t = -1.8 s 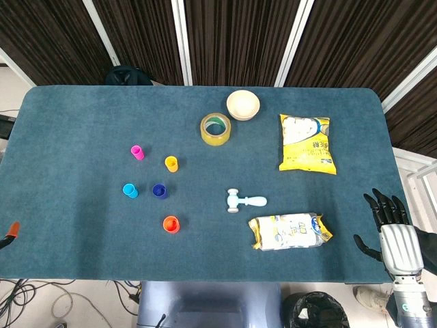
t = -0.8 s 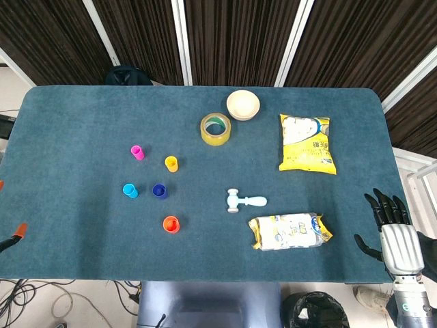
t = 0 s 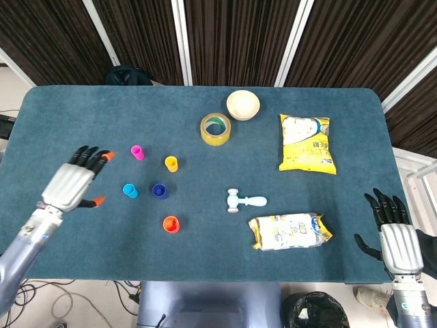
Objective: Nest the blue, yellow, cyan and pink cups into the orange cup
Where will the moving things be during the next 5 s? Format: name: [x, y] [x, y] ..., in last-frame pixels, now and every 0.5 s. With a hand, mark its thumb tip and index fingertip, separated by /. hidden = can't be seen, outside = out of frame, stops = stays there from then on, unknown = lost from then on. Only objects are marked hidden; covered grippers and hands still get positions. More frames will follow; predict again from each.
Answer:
dark blue cup: [160, 191] [160, 191] [160, 191] [160, 191] [160, 192] [166, 192] [165, 202] [162, 213] [164, 219] [169, 222] [171, 223]
left robot hand: [103, 198]/[113, 154] [133, 203]/[147, 165] [146, 203]/[161, 170] [152, 201]/[166, 175] [154, 199]/[165, 179] [159, 199]/[170, 181] [157, 209]/[170, 191] [154, 220]/[168, 201] [156, 225]/[170, 207] [159, 227]/[176, 206] [154, 224]/[174, 195]
right robot hand: [356, 236]/[366, 195] [359, 235]/[370, 194] [363, 233]/[375, 192] [364, 232]/[377, 191] [364, 232]/[377, 191] [363, 233]/[376, 192] [362, 233]/[375, 192] [363, 233]/[376, 192] [364, 233]/[378, 191] stops

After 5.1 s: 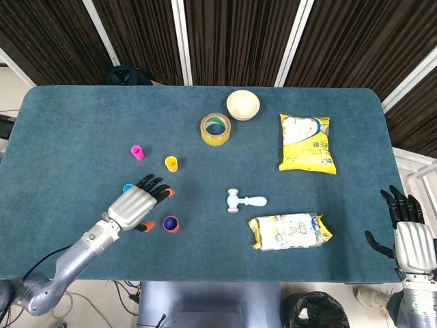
yellow cup: [171, 163] [171, 163] [171, 163] [171, 163] [171, 163] [171, 163] [172, 163] [174, 163] [173, 175] [164, 201] [163, 217]
left robot hand: [153, 223]/[173, 193] [121, 187]/[129, 152] [144, 169]/[154, 135] [161, 171]/[171, 143] [167, 171]/[175, 150] [168, 171]/[176, 152] [170, 170]/[178, 154] [172, 170]/[181, 154] [169, 182]/[180, 166] [159, 208]/[173, 192] [157, 224]/[172, 208]
right robot hand: [367, 232]/[382, 191] [361, 235]/[373, 194] [361, 235]/[373, 194] [363, 234]/[376, 193] [364, 234]/[378, 193] [364, 234]/[378, 193] [365, 233]/[379, 192] [366, 233]/[380, 192] [366, 233]/[380, 192] [368, 232]/[382, 191] [369, 232]/[385, 191]

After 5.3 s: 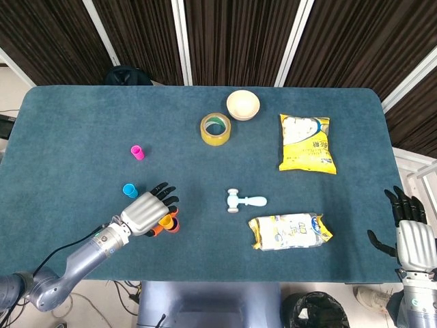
cyan cup: [130, 191] [130, 191] [130, 191] [130, 191] [130, 191] [130, 191] [130, 191] [130, 191] [130, 191] [141, 194] [162, 213]
left robot hand: [160, 228]/[175, 213] [163, 228]/[180, 212] [157, 223]/[175, 202] [135, 212]/[150, 188] [121, 205]/[133, 181] [123, 202]/[133, 181] [127, 200]/[135, 182] [126, 199]/[135, 182] [127, 198]/[135, 183] [136, 201]/[146, 185] [156, 220]/[169, 204]
right robot hand: [369, 232]/[386, 191] [370, 231]/[387, 190] [371, 231]/[388, 190] [369, 232]/[385, 191] [367, 233]/[382, 192] [365, 234]/[380, 193] [365, 234]/[379, 193] [364, 234]/[378, 193] [363, 234]/[377, 194] [364, 234]/[378, 193] [366, 233]/[382, 192]

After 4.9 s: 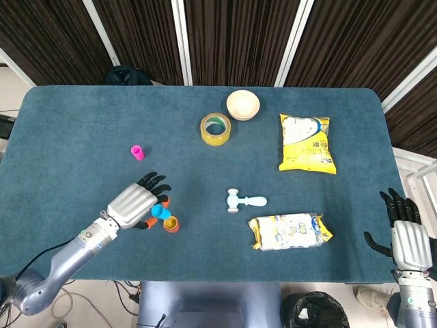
cyan cup: [160, 212] [168, 218] [168, 220] [168, 222] stops
left robot hand: [155, 219]/[167, 202] [161, 225]/[175, 208] [163, 227]/[177, 211] [159, 224]/[175, 204] [150, 203]/[167, 176] [135, 166]/[144, 136] [130, 159]/[136, 130] [132, 161]/[139, 135] [134, 163]/[140, 142] [136, 162]/[141, 146] [135, 162]/[141, 147]

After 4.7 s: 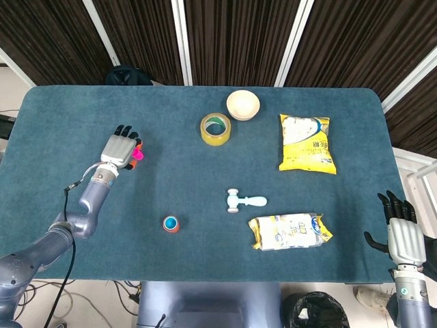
pink cup: [137, 154] [137, 155] [144, 154] [163, 175] [168, 196] [172, 212] [172, 219] [170, 220] stops
left robot hand: [135, 162]/[140, 146] [136, 162]/[141, 148] [143, 161]/[149, 147] [160, 182]/[169, 167] [164, 203]/[176, 188] [166, 219]/[181, 205] [166, 226]/[181, 211] [165, 227]/[179, 213] [162, 225]/[180, 204] [141, 213]/[160, 179] [111, 200]/[123, 163]

